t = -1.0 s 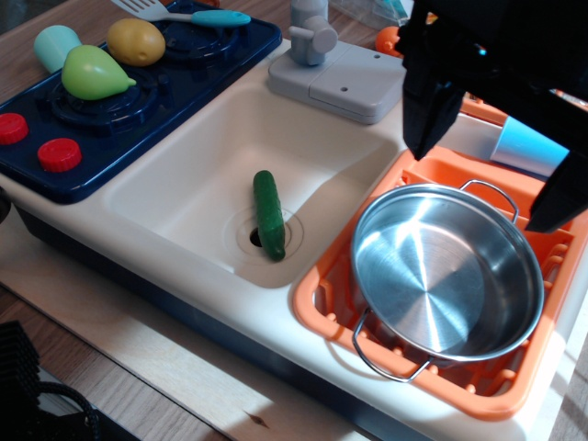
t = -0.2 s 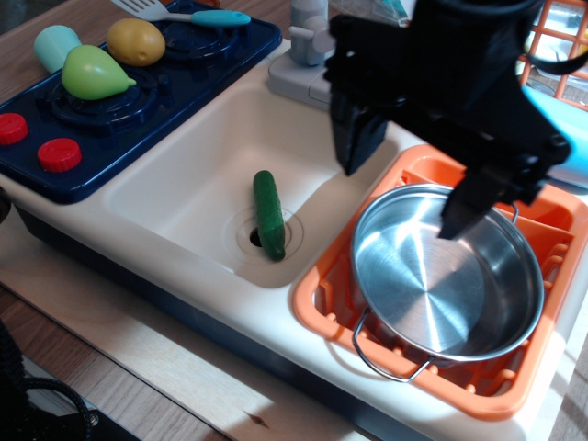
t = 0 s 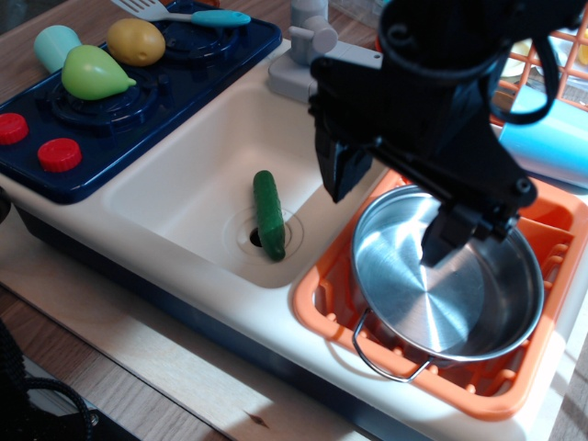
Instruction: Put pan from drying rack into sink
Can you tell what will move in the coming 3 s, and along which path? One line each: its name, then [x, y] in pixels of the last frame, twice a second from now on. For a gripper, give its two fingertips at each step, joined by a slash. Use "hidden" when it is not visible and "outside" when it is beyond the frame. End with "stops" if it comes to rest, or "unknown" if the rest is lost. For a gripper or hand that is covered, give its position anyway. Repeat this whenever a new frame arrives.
steel pan with two handles: [447, 276] [447, 276] [447, 276] [436, 268] [404, 249] [329, 203] [253, 158]
black robot gripper: [335, 202]/[426, 266] [299, 220]/[380, 276] [291, 228]/[367, 278] [324, 246]/[349, 262] [316, 217]/[330, 225] [262, 162]/[271, 171] [208, 107]/[212, 118]

